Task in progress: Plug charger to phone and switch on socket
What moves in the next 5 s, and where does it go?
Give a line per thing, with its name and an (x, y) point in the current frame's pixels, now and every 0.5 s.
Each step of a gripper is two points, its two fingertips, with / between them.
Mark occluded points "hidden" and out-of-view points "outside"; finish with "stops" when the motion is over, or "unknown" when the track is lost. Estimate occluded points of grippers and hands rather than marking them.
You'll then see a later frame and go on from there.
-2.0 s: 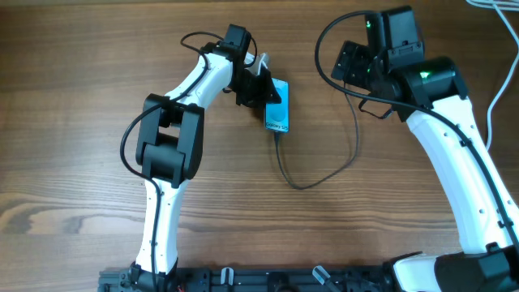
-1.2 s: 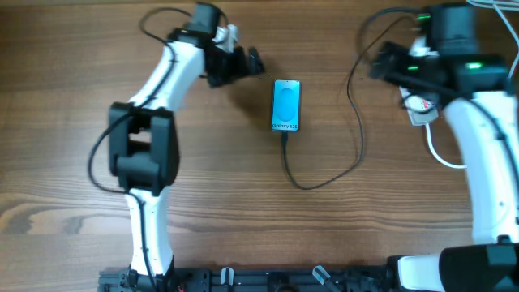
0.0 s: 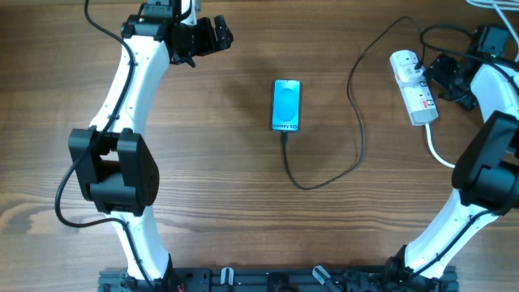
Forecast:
robot's right gripper: (431, 76)/(461, 98) (432, 80)/(461, 103) (427, 84)/(456, 106) (425, 84)/(453, 106) (422, 88)/(450, 110) (460, 71)/(498, 103) (381, 114)/(424, 134) (376, 118)/(421, 133) (375, 145)/(416, 147) (374, 145)/(417, 142) (368, 151)/(412, 147)

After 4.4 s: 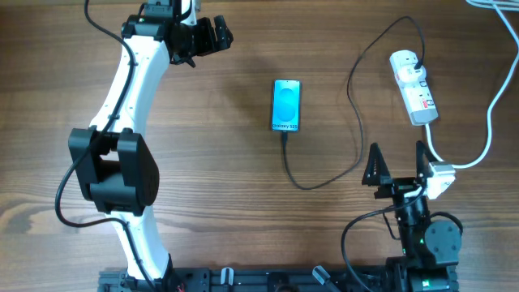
robot's left gripper: (198, 49)/(231, 39) (198, 49)/(231, 39) (198, 49)/(231, 39) (198, 49)/(231, 39) (198, 49)/(231, 39) (198, 49)/(231, 39) (198, 49)/(231, 39) (199, 60)/(233, 53) (184, 77)/(222, 75) (137, 121)/(181, 116) (131, 151)/(176, 147)
robot's right gripper: (375, 144)/(417, 142) (369, 151)/(411, 147) stops

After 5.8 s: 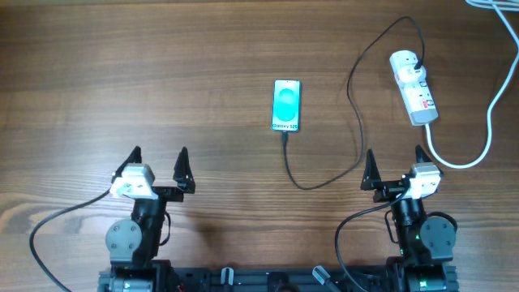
robot's left gripper: (140, 147)/(183, 148) (136, 157)/(178, 154) (138, 155)/(182, 155) (136, 155)/(180, 155) stops

